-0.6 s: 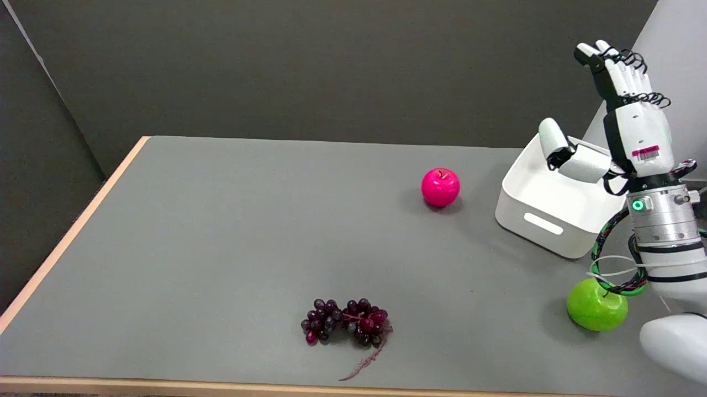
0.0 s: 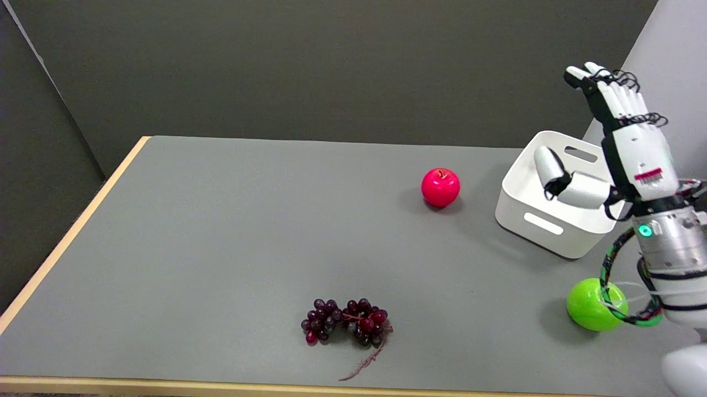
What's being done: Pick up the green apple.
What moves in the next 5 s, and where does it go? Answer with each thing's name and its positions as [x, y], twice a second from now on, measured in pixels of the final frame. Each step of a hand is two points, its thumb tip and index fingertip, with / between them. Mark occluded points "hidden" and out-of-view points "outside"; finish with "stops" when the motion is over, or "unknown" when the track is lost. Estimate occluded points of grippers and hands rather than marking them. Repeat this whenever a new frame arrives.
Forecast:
green apple: [598, 304] [598, 304] [598, 304] [598, 304] [598, 304] [598, 304] [598, 304] [595, 302] [591, 299] [589, 279] [589, 243]
white five-fingered robot hand: [542, 151]/[568, 74] [561, 208]/[586, 135] [579, 264]/[605, 197] [585, 292]/[610, 229] [581, 300]/[606, 240] [579, 296]/[603, 243] [574, 295]/[599, 248] [567, 294]/[594, 256] [558, 293]/[589, 264] [553, 277]/[586, 251] [551, 246]/[585, 214]

